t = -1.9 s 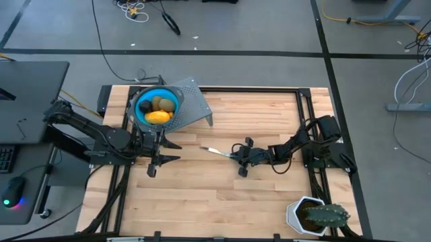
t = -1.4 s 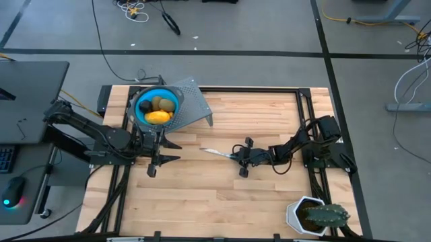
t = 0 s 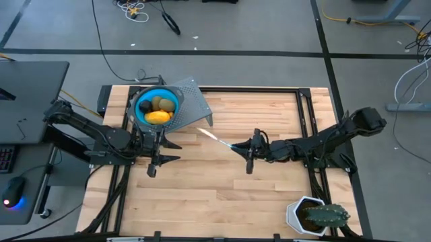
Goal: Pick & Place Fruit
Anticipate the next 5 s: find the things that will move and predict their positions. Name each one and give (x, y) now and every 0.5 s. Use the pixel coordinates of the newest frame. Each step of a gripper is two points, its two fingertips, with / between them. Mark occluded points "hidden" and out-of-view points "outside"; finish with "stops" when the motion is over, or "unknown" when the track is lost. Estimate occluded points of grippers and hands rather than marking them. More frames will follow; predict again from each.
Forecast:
knife with blue handle: (217, 138) (210, 120) (202, 102) (196, 91) (191, 90) (191, 90) (189, 91) (187, 92) stops
robot's right gripper: (232, 149)/(232, 146) (214, 139)/(216, 137) (207, 121)/(208, 119) (198, 108)/(200, 107) (196, 103)/(198, 103) (197, 102)/(199, 102) (195, 103)/(197, 103) (193, 102)/(196, 101) stops

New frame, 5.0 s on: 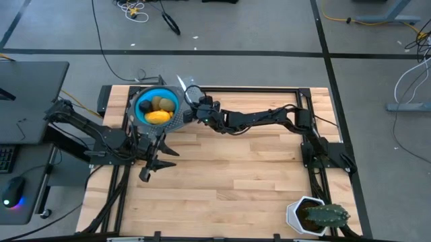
robot's right gripper: (191, 103)/(193, 103) (191, 102)/(193, 101) (192, 100)/(194, 100) (192, 100)/(194, 100) (194, 104)/(196, 103) (196, 110)/(198, 108) (194, 110)/(196, 108) (193, 114)/(195, 112) (192, 114)/(195, 112) (189, 116)/(192, 114) (190, 124)/(192, 121)

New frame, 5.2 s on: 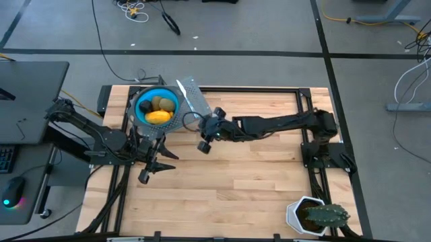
robot's left gripper: (179, 159)/(176, 167) (178, 162)/(175, 169) (178, 161)/(176, 166) (179, 159)/(179, 159) (173, 159)/(172, 159) (166, 164)/(166, 164) (158, 164)/(158, 164) (155, 164)/(155, 165) (156, 165)/(156, 165) (157, 163)/(157, 163) (158, 166)/(158, 166)
robot's right gripper: (197, 129)/(198, 126) (217, 149)/(218, 145) (237, 152)/(237, 149) (244, 154)/(244, 153) (256, 149)/(256, 149) (263, 150)/(263, 150) (265, 156)/(265, 156) (265, 157)/(265, 157) (268, 158)/(268, 158) (266, 152)/(266, 152) (265, 149)/(265, 149)

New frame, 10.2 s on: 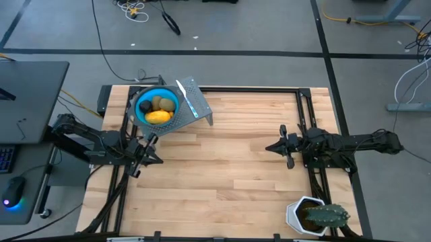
robot's left gripper: (163, 162)/(163, 163) (166, 156)/(165, 157) (167, 151)/(167, 151) stops

